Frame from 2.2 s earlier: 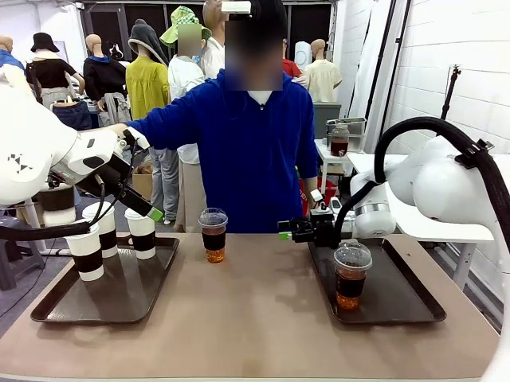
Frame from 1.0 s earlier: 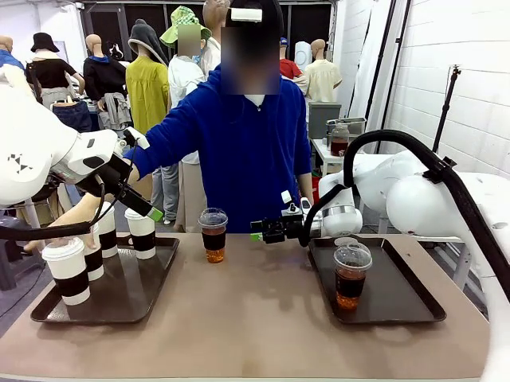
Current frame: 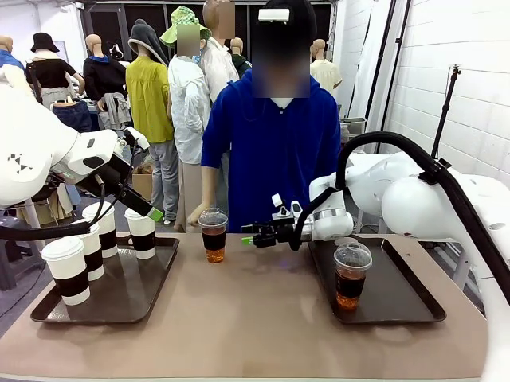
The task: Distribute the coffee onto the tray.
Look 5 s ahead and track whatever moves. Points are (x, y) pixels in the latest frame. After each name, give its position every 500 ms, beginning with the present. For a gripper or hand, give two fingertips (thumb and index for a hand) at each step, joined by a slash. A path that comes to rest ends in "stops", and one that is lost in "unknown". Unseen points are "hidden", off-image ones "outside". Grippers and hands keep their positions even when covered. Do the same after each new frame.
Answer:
clear iced coffee cup with black sleeve: (214, 236) (214, 236) (214, 236) (214, 236) (214, 236) (214, 236) (214, 236) (214, 235) (228, 222) (246, 207) (265, 192)
hand on the left: (194, 224)/(189, 222) (209, 228)/(204, 232) (214, 232)/(210, 237) outside outside outside outside outside outside outside outside
robot's right gripper: (240, 231)/(240, 241) (230, 232)/(229, 243) (229, 232)/(225, 243) (226, 233)/(222, 244) (222, 232)/(218, 243) (215, 234)/(211, 244) (210, 233)/(206, 243) (209, 234)/(205, 242) (209, 228)/(206, 236) (219, 204)/(220, 211) (255, 192)/(260, 198)

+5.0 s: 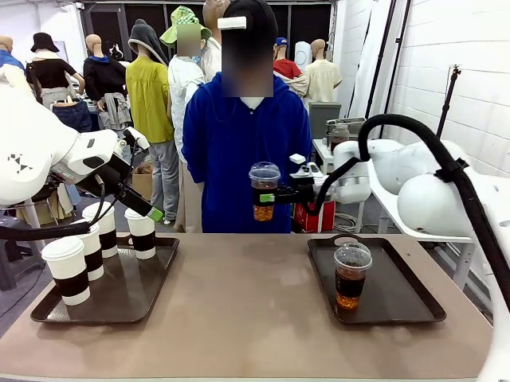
clear iced coffee cup with black sleeve: (265, 192) (293, 198) (317, 205) (324, 217) (332, 228) (335, 237) stops
robot's right gripper: (255, 192)/(260, 198) (290, 193)/(296, 198) (309, 204)/(315, 211) (323, 218)/(329, 226) (326, 231)/(332, 240) (326, 237)/(331, 246) (325, 238)/(329, 248) (326, 239)/(330, 249) (328, 239)/(333, 250) (339, 240)/(343, 250) (359, 242)/(361, 252)

